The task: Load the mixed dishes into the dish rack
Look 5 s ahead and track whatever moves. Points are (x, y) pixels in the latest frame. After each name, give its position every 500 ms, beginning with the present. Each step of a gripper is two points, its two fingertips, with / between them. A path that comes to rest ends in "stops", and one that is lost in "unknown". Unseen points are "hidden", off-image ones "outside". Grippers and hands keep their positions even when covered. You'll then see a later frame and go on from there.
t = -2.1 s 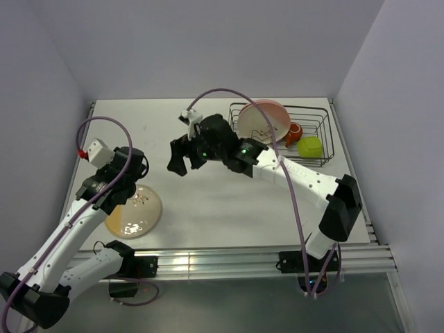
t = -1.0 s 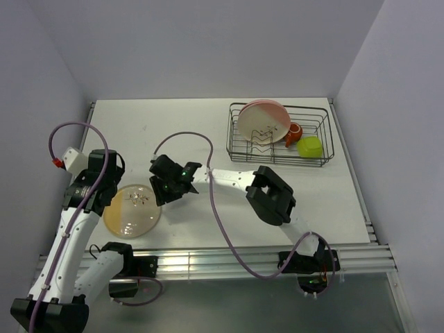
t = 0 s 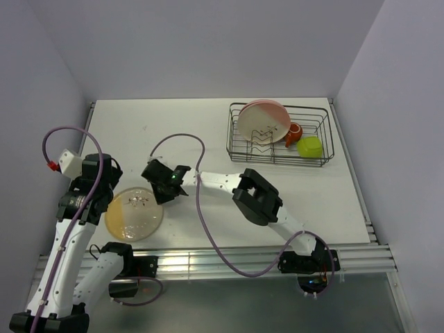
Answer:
yellow and cream plate: (134, 214) (169, 211) (200, 205) (200, 204) (198, 204) (196, 203) (196, 203) (195, 203) (192, 203) (190, 203) (187, 203)
robot's left gripper: (104, 181)/(112, 169) (125, 187)/(133, 179) (160, 192)/(169, 187) (191, 202)/(197, 200) (203, 210)/(209, 209) (205, 225)/(212, 222) (199, 241)/(208, 233) (195, 241)/(203, 232) (195, 237)/(202, 229) (196, 229)/(201, 221) (197, 233)/(202, 225)
robot's right gripper: (162, 201)/(162, 201) (200, 199)/(200, 199) (227, 196)/(227, 196) (226, 193)/(226, 193) (225, 194)/(225, 194) (223, 193)/(223, 193) (223, 194)/(223, 194) (222, 194)/(222, 194) (219, 195)/(219, 195) (217, 197)/(217, 197) (215, 197)/(215, 197)

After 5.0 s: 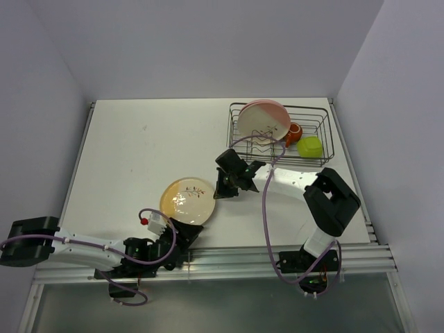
robot's left gripper: (197, 233)/(202, 226) (192, 232)/(198, 225) (189, 231)/(196, 223) (186, 228)/(193, 221) (183, 225)/(185, 223) (180, 226)/(184, 223) (183, 226)/(188, 221) (180, 226)/(188, 219) (181, 226)/(190, 217) (187, 222)/(194, 212) (191, 220)/(196, 212)
robot's right gripper: (215, 196)/(215, 196) (215, 198)/(215, 198) (215, 198)/(215, 198) (215, 199)/(215, 199) (213, 205)/(213, 205) (213, 203)/(225, 204) (212, 197)/(217, 197) (215, 194)/(215, 194) (217, 192)/(217, 192) (216, 195)/(216, 195) (217, 198)/(217, 198)

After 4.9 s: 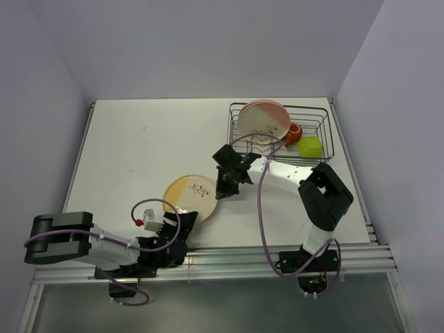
yellow and cream plate: (191, 199) (194, 195) (187, 196) (192, 198) (201, 191) (203, 187) (201, 181) (197, 178) (193, 175) (191, 169) (202, 160)
robot's left gripper: (190, 221)/(196, 211) (191, 213)/(191, 212) (184, 213)/(184, 211) (186, 215)/(186, 213) (195, 209)/(195, 208) (200, 207)/(200, 206) (201, 205)/(200, 203) (200, 203)/(199, 201) (206, 215)/(208, 202) (206, 218)/(212, 208) (204, 217)/(213, 212)
robot's right gripper: (217, 198)/(217, 198) (221, 203)/(221, 203) (214, 188)/(235, 190) (217, 192)/(235, 194) (216, 199)/(229, 203) (219, 196)/(225, 199) (216, 185)/(219, 187) (212, 179)/(214, 180) (206, 172)/(207, 173) (202, 163)/(204, 164) (210, 162)/(211, 162)

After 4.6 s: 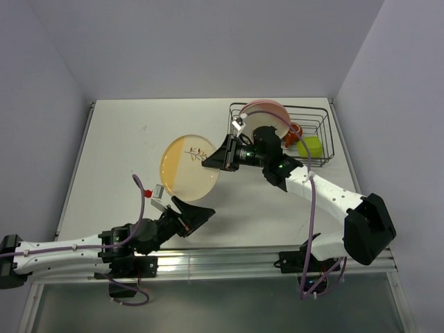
yellow and cream plate: (190, 168) (207, 157) (226, 120) (239, 98) (258, 104) (265, 119) (268, 127) stops
robot's left gripper: (206, 217)/(214, 210) (202, 217)/(212, 213) (190, 209)/(205, 204) (179, 201)/(199, 197) (172, 190)/(194, 185) (162, 182)/(183, 175) (160, 180)/(181, 173) (162, 179)/(182, 172) (164, 180)/(183, 173) stops
robot's right gripper: (203, 162)/(204, 163) (214, 159)/(216, 160) (241, 112)/(243, 111) (243, 86)/(245, 82) (252, 92)/(254, 89) (262, 107)/(263, 104) (260, 119)/(261, 116) (260, 123)/(261, 119) stops

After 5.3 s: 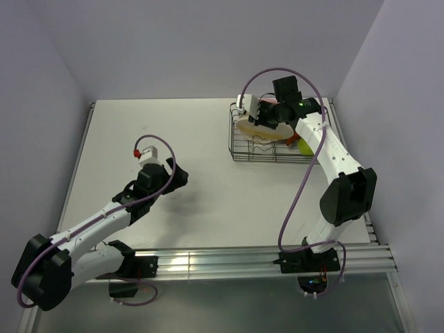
yellow and cream plate: (265, 127) (267, 124) (273, 120) (269, 123) (268, 123) (268, 123) (267, 124) (265, 127) (265, 132) stops
robot's right gripper: (258, 122)/(259, 119) (260, 118)/(261, 115) (265, 116)/(266, 112) (262, 121)/(263, 118) (262, 125)/(263, 122) (262, 127)/(262, 123) (259, 130)/(259, 127) (258, 133)/(258, 130) (256, 132)/(256, 129) (255, 128)/(255, 125) (252, 123)/(253, 115)

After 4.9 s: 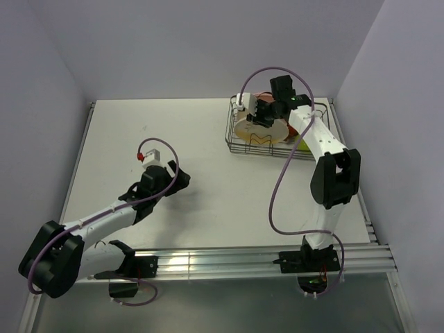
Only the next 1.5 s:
robot's right gripper: (253, 124)/(254, 118) (249, 120)/(251, 106) (244, 102)/(254, 80) (253, 93)/(276, 91)

